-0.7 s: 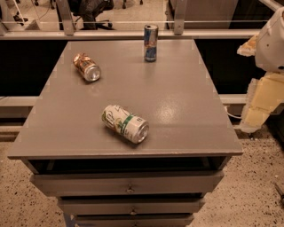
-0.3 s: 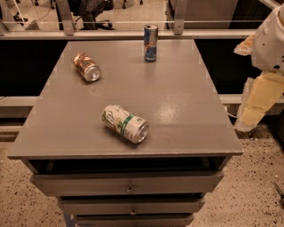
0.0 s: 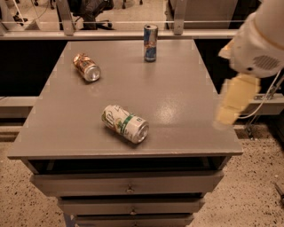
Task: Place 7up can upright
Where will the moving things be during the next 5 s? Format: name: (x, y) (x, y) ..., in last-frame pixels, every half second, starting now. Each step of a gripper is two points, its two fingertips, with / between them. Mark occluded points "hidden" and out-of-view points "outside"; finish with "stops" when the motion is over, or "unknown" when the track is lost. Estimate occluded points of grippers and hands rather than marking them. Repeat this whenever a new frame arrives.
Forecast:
white and green 7up can: (125, 124) (125, 124) (125, 124) (125, 124) (125, 124) (125, 124) (127, 121) (129, 118) (134, 106) (140, 89) (145, 72)
robot gripper with yellow fingers: (218, 126)/(220, 55) (166, 127)/(179, 64) (138, 126)/(157, 71) (122, 125)/(145, 76) (112, 129)/(138, 83) (106, 135)/(134, 92) (110, 133)/(132, 103) (118, 129)/(133, 110) (122, 115)/(135, 98) (126, 97)/(139, 81) (131, 78)/(142, 64)

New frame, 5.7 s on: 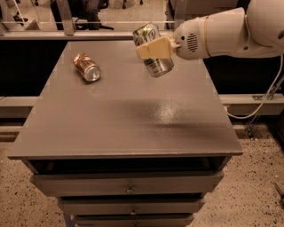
white and green 7up can: (153, 50) (154, 57) (153, 67) (149, 76) (143, 86) (143, 97) (143, 105) (144, 108) stops
robot gripper with yellow fingers: (138, 53)/(146, 42) (140, 58)/(149, 47) (139, 67)/(150, 56) (136, 79)/(149, 66) (132, 92)/(146, 76) (132, 104)/(145, 88) (132, 112)/(146, 95) (136, 128)/(149, 93) (153, 131)/(169, 88) (176, 127)/(197, 83) (200, 123)/(225, 77)

